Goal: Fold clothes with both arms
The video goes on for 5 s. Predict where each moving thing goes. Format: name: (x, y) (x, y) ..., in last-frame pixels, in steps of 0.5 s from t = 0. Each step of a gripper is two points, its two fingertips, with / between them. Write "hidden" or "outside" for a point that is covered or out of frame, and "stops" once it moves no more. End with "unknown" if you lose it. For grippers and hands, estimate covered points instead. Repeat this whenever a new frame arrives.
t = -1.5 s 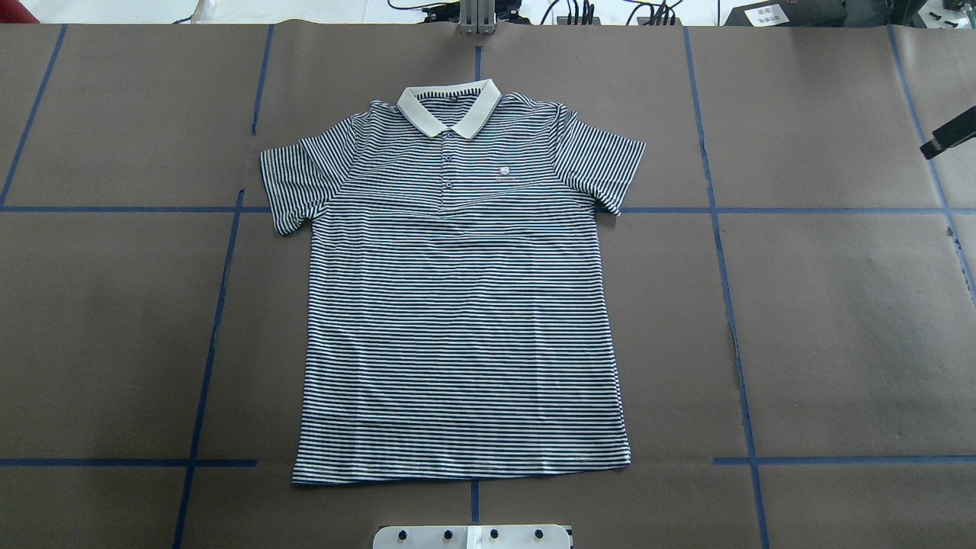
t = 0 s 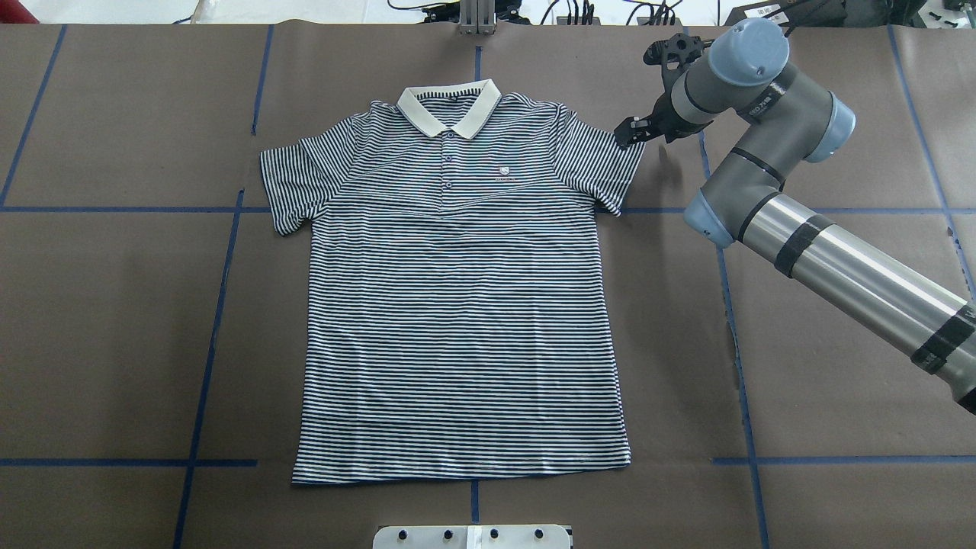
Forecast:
robot's right gripper: (622, 146)/(665, 139) (620, 150)/(658, 143) (626, 150)/(642, 147) (625, 142)/(626, 142) (588, 131)/(588, 131) (521, 142)/(522, 142) (486, 135)/(487, 135) (470, 137)/(501, 130) (488, 128)/(539, 119) (501, 145)/(550, 138) (493, 175)/(542, 167)

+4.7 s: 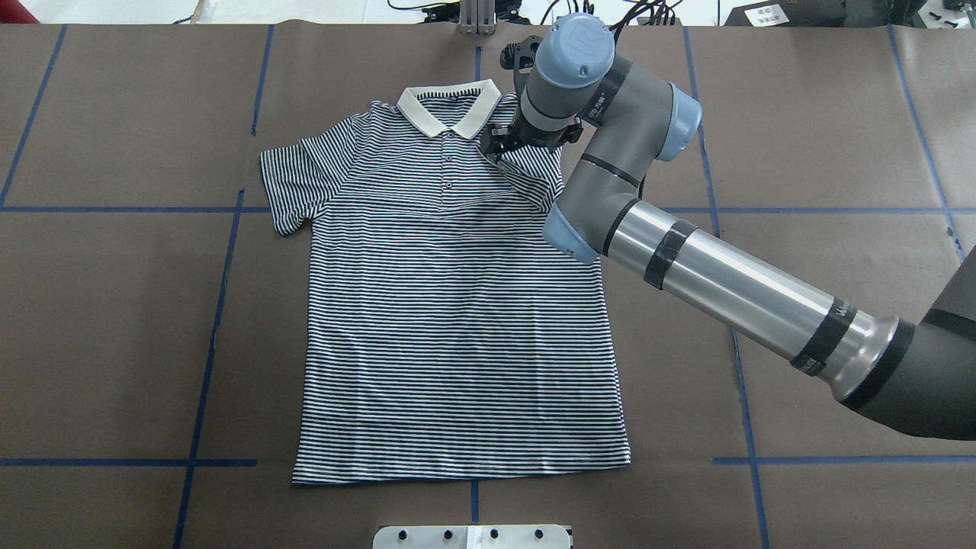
robot's left gripper: outside outside outside outside outside (30, 101)/(84, 106) (170, 140)/(223, 135) (228, 159)/(279, 153) (243, 166)/(292, 162) (249, 165)/(291, 162) (267, 161)/(289, 159)
robot's right gripper: (497, 156)/(547, 149) (492, 184)/(541, 176) (494, 196)/(543, 188) (479, 205)/(529, 198) (457, 215)/(509, 210) (483, 187)/(539, 187) (615, 160)/(675, 151) (684, 168)/(743, 153) stops

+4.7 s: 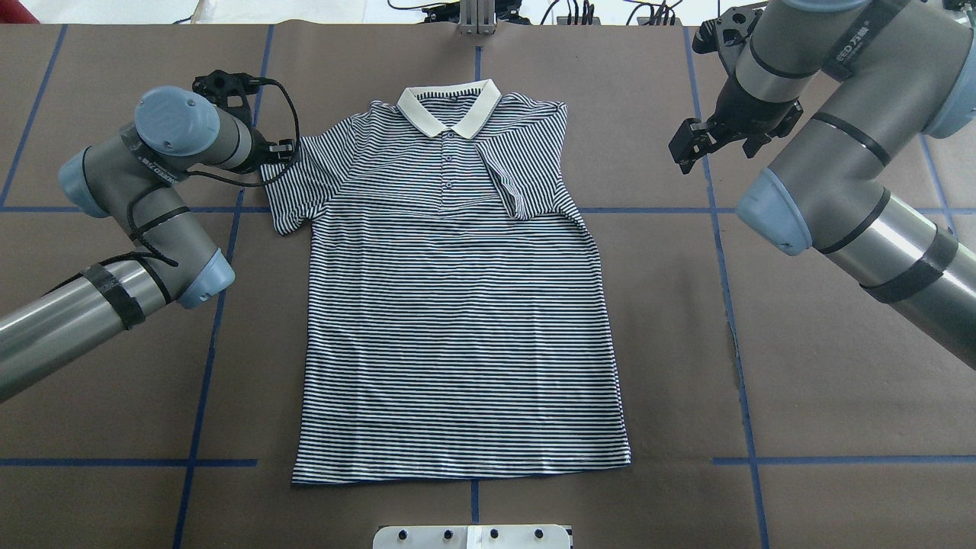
robot's left gripper: (254, 165)/(289, 162) (279, 159)/(283, 159) (300, 144)/(301, 144) (359, 151)/(361, 150) (393, 159)/(402, 154) (364, 159)/(408, 141) (327, 166)/(376, 151) (329, 177)/(377, 162) (326, 185)/(375, 170) (329, 186)/(377, 171) (340, 199)/(388, 183)

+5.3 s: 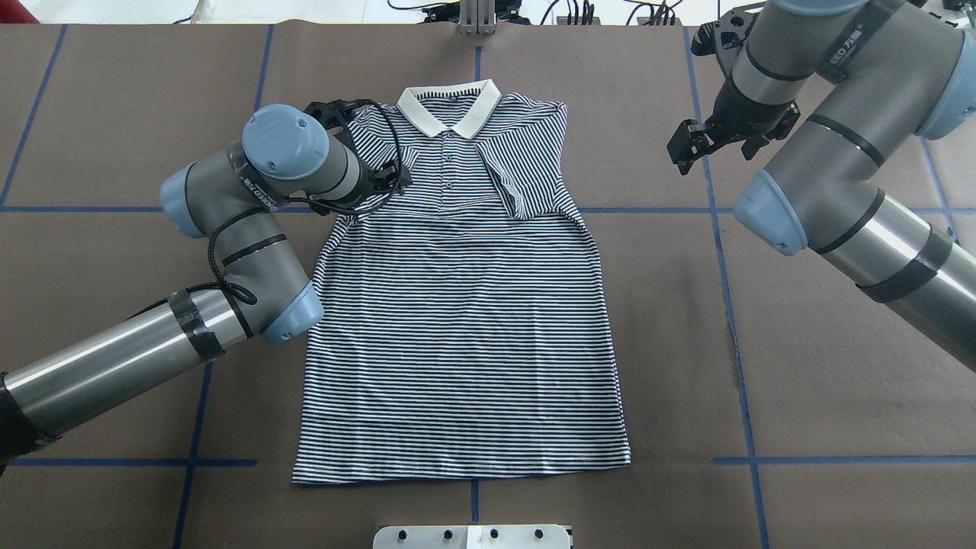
robot's left gripper: (351, 207)/(399, 190) (370, 225)/(418, 206) (382, 234)/(431, 214) (352, 203)/(402, 185) (329, 182)/(378, 165) (338, 181)/(385, 165) (348, 181)/(396, 165) (364, 189)/(412, 173) (379, 176)/(428, 160) (374, 160)/(421, 144) (372, 151)/(418, 135)

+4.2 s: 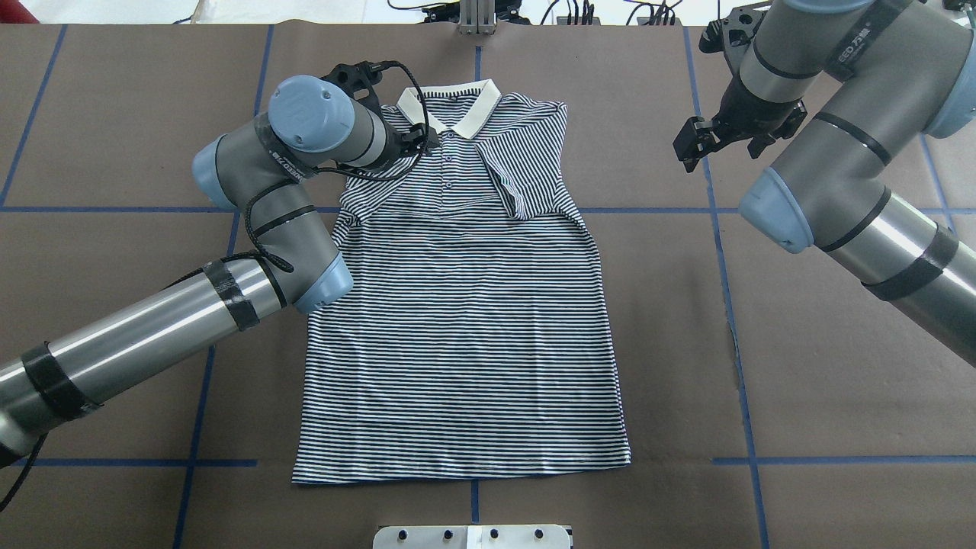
robot's left gripper: (378, 166)/(426, 151) (371, 154)/(418, 139) (373, 150)/(419, 136) (375, 153)/(422, 140) (380, 162)/(426, 149) (389, 171)/(436, 158) (403, 185)/(451, 170) (425, 192)/(472, 175) (415, 210)/(467, 193) (353, 240)/(410, 227) (320, 253)/(378, 241)
robot's right gripper: (688, 168)/(747, 155) (688, 168)/(747, 155) (689, 166)/(748, 154) (690, 165)/(749, 152) (691, 164)/(750, 151) (692, 162)/(752, 150) (694, 161)/(753, 148) (696, 159)/(756, 146) (696, 175)/(757, 168) (665, 274)/(724, 273) (618, 386)/(675, 392)

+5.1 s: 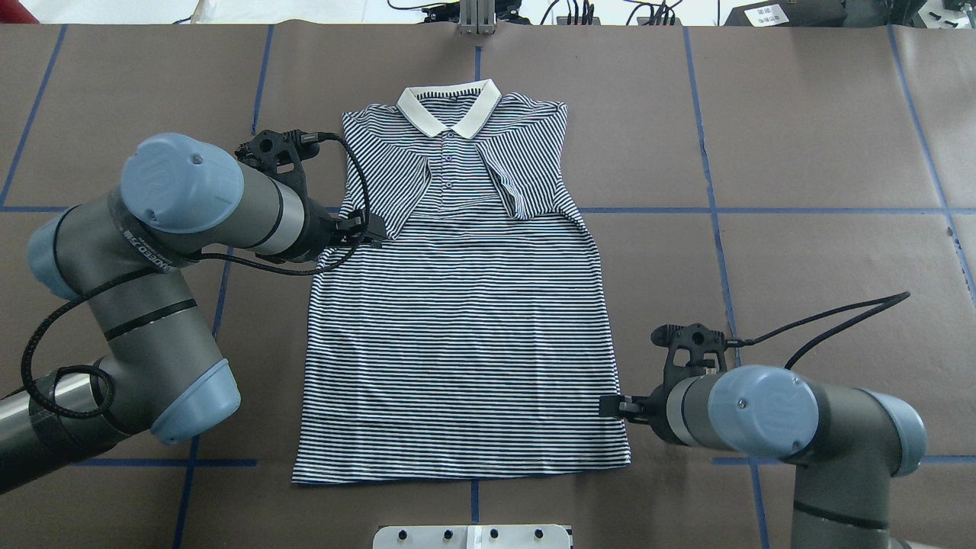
robot's left gripper: (319, 254)/(377, 241) (319, 254)/(378, 242) (320, 255)/(379, 243) (323, 255)/(382, 242) (324, 257)/(382, 245) (325, 259)/(383, 246) (328, 266)/(386, 254) (329, 270)/(387, 258) (317, 303)/(373, 288) (302, 420)/(358, 394) (295, 485)/(351, 453)
robot's right gripper: (612, 409)/(669, 416) (606, 457)/(665, 464) (603, 462)/(662, 468) (604, 460)/(660, 466) (600, 452)/(653, 458) (603, 450)/(649, 455) (610, 451)/(638, 454) (618, 446)/(619, 446) (611, 426)/(613, 426) (606, 419)/(607, 419) (606, 418)/(607, 418)

